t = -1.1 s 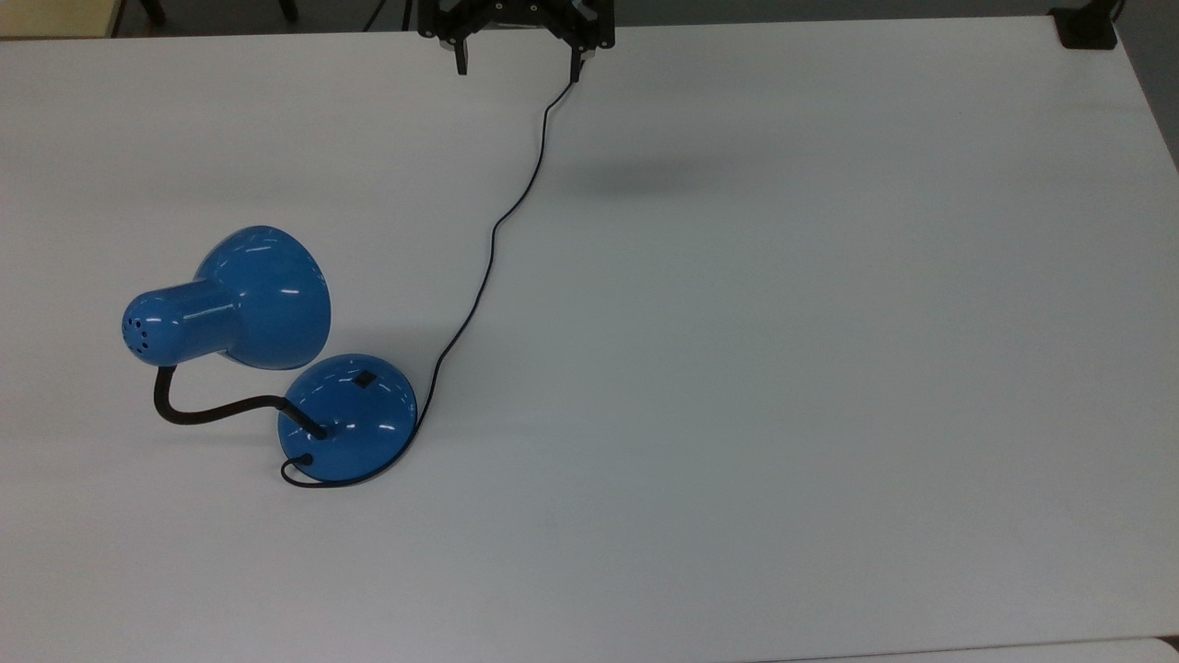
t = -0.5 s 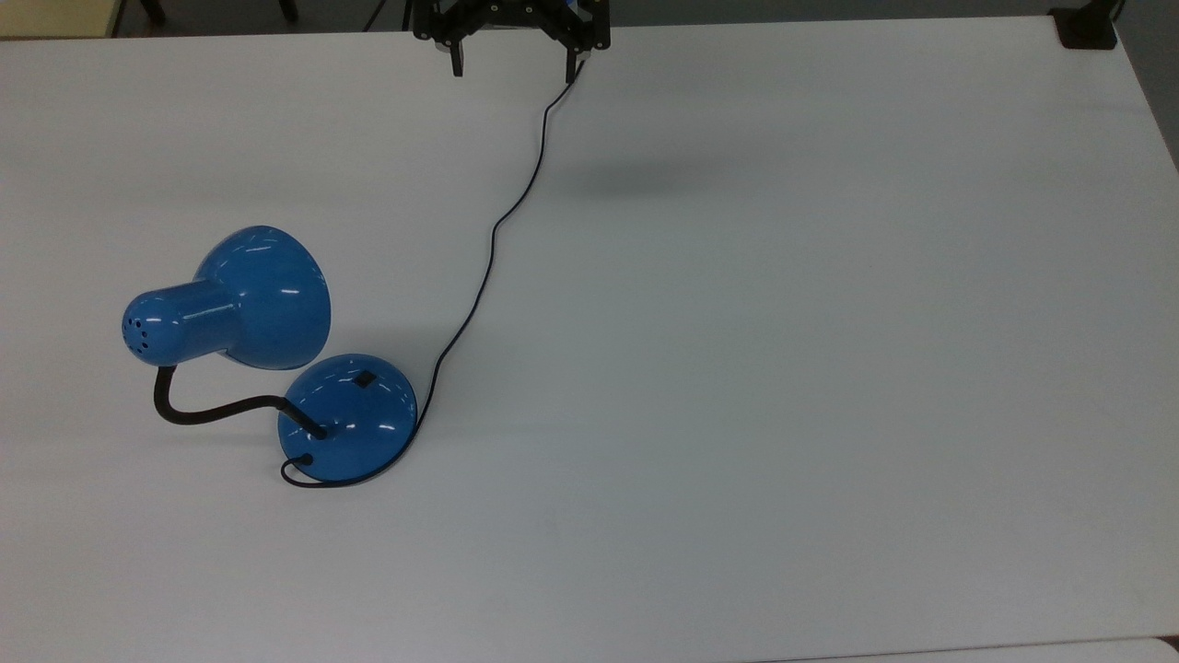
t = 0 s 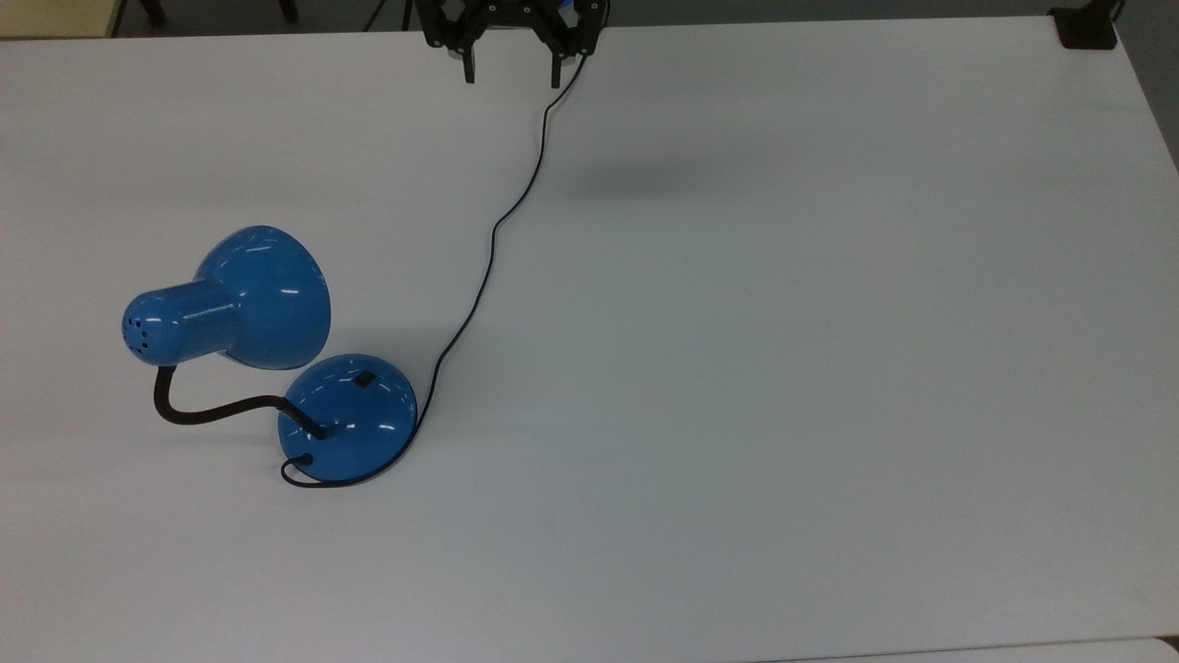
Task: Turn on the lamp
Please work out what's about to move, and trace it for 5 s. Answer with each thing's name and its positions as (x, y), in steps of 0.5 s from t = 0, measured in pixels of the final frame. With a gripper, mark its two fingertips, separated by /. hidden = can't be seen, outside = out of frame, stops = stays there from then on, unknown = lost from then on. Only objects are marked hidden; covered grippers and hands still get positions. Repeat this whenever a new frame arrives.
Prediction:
gripper: (473, 74)/(548, 78) (508, 82)/(509, 82) (484, 136)/(485, 137) (436, 248)/(437, 249) (412, 320)/(413, 320) (366, 358)/(367, 358) (361, 381)/(362, 382) (362, 385)/(362, 386) (357, 387)/(358, 388) (389, 364)/(390, 364) (485, 284)/(486, 284)

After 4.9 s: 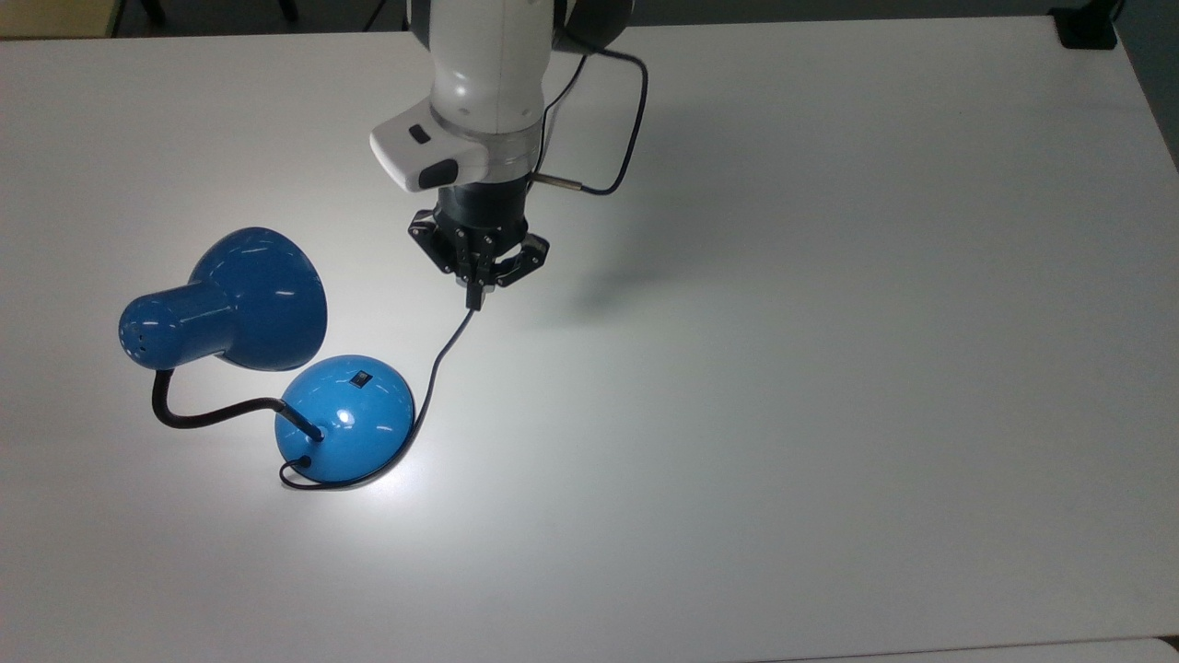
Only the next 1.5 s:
gripper: (472, 306)/(473, 306) (506, 202)/(506, 202) (476, 88)/(484, 88) (426, 63)/(508, 63)

